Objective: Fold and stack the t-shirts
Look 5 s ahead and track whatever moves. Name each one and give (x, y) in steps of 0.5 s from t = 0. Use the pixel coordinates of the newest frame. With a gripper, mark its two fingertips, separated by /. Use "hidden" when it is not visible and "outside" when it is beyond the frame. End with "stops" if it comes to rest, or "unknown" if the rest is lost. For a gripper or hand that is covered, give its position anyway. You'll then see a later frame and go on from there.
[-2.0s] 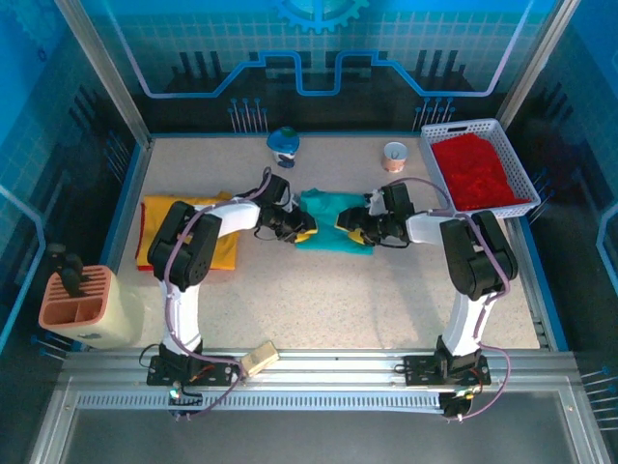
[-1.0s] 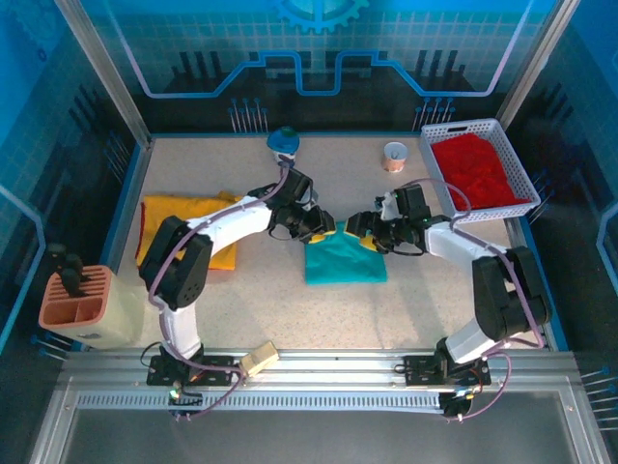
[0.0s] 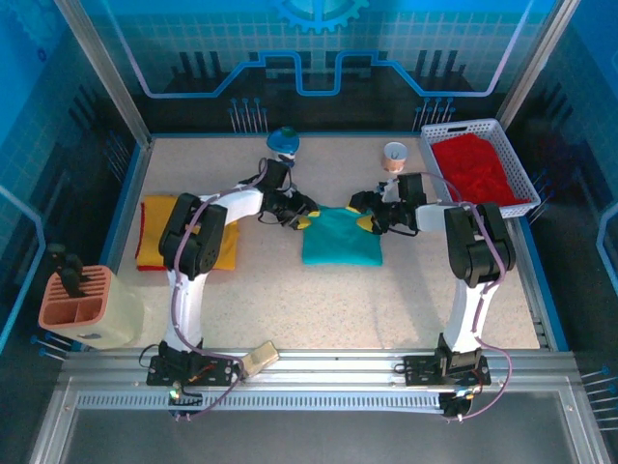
teal t-shirt: (342, 236) (342, 235) (342, 235) (342, 235) (342, 235) (344, 235) (335, 239) (273, 238) (236, 226) (211, 217) (202, 215)
robot's left gripper: (310, 222)/(317, 215) (292, 218)/(308, 209) (294, 243)/(309, 237) (299, 241)/(312, 236) (309, 241)/(320, 237) (314, 240)/(317, 239) (302, 235)/(303, 235) (260, 225)/(260, 225) (220, 211)/(220, 211) (194, 204)/(194, 205) (189, 205)/(190, 205)
robot's right gripper: (347, 207)/(357, 222) (352, 195)/(367, 210) (360, 228)/(380, 241) (362, 241)/(383, 254) (363, 240)/(384, 254) (368, 237)/(388, 251) (372, 242)/(391, 257) stops

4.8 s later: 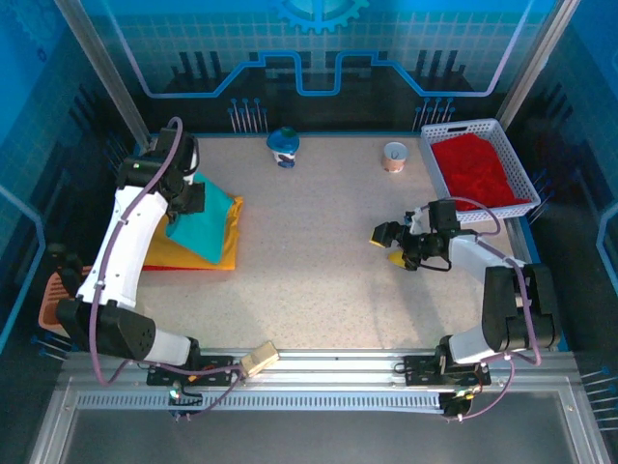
teal t-shirt: (199, 216) (206, 214) (206, 216) (199, 220) (192, 226) (182, 234) stops
robot's left gripper: (186, 205)/(186, 205) (195, 201)/(196, 201) (195, 203)/(196, 203) (182, 209)/(183, 209) (169, 211)/(169, 211) (128, 218)/(163, 216) (149, 212)/(183, 203) (179, 217)/(205, 205) (177, 208)/(207, 195) (185, 223)/(217, 217) (195, 220)/(228, 218)
robot's right gripper: (371, 240)/(388, 257) (370, 239)/(387, 256) (370, 239)/(387, 256) (370, 241)/(386, 258) (369, 242)/(386, 260) (369, 244)/(386, 260) (369, 244)/(387, 260) (370, 244)/(389, 260) (375, 238)/(396, 252) (410, 217)/(442, 223) (412, 228)/(445, 229)

